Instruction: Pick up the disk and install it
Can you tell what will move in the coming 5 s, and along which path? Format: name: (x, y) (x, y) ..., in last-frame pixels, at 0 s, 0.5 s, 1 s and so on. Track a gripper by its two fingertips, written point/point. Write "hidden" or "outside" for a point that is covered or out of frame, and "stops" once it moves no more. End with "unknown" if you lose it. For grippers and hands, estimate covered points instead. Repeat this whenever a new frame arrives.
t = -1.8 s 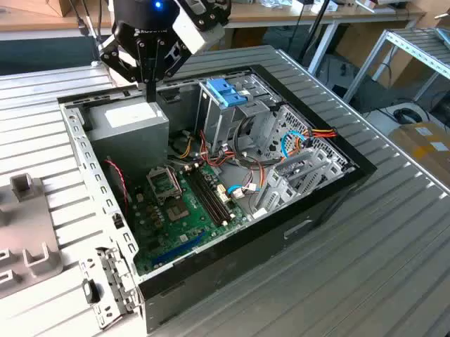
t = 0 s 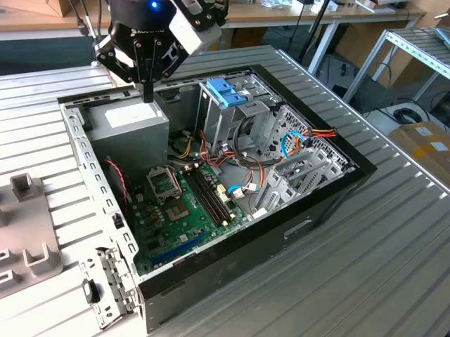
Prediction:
black two-finger gripper: (146, 103)/(151, 102) (144, 103)/(149, 102) (142, 103)/(147, 103) (141, 103)/(146, 103) (139, 104)/(144, 103) (139, 104)/(143, 103) (137, 104)/(142, 103) (136, 104)/(141, 103) (135, 104)/(140, 104) stops

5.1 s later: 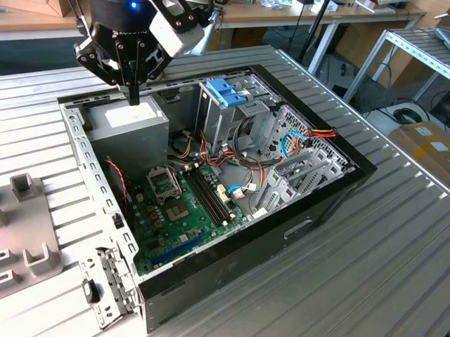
black two-finger gripper: (131, 105)/(137, 105) (131, 105)/(136, 105) (129, 105)/(135, 105) (128, 106)/(133, 105) (127, 106)/(132, 106) (125, 107)/(130, 106) (123, 107)/(128, 106) (121, 107)/(127, 106) (120, 107)/(126, 107) stops

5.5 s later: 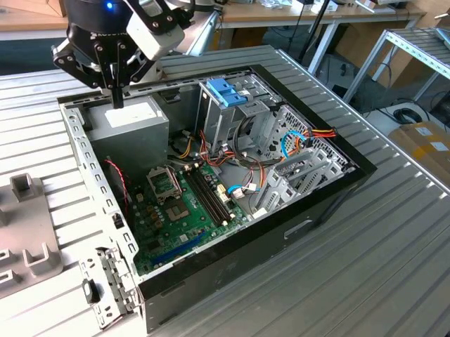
black two-finger gripper: (116, 108)/(121, 107) (115, 109)/(120, 108) (114, 109)/(119, 108) (112, 109)/(118, 108) (111, 110)/(117, 109) (110, 110)/(116, 109) (108, 110)/(114, 109) (107, 110)/(112, 110) (105, 111)/(111, 110) stops

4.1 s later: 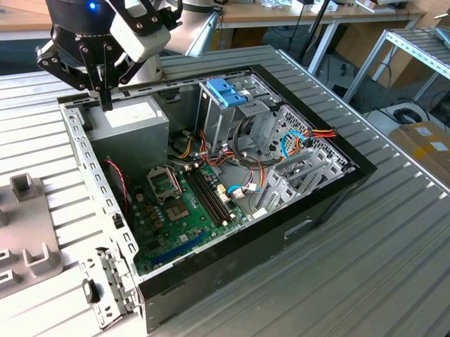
black two-finger gripper: (105, 111)/(110, 110) (103, 111)/(109, 111) (102, 112)/(107, 111) (101, 112)/(106, 111) (99, 112)/(105, 111) (98, 112)/(104, 111) (97, 112)/(102, 112) (94, 113)/(99, 112) (92, 113)/(98, 112) stops

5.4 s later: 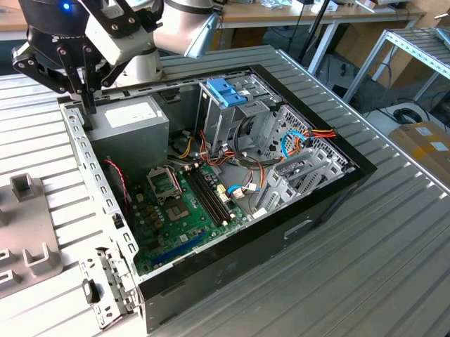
black two-finger gripper: (88, 114)/(94, 113) (86, 114)/(92, 113) (84, 115)/(90, 114) (83, 115)/(88, 114) (81, 115)/(86, 115) (79, 116)/(85, 115) (77, 116)/(83, 115) (75, 116)/(81, 116) (73, 117)/(79, 116) (70, 117)/(76, 116) (68, 118)/(75, 117)

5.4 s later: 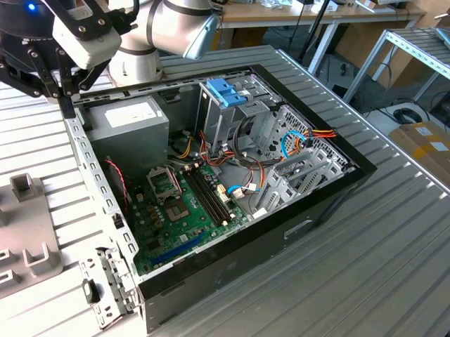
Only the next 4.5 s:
black two-finger gripper: (67, 118)/(73, 117) (65, 119)/(71, 118) (63, 119)/(69, 118) (61, 120)/(66, 118) (58, 120)/(65, 119) (56, 120)/(62, 119) (53, 121)/(60, 119) (52, 121)/(58, 120) (50, 122)/(56, 120) (47, 122)/(53, 121)

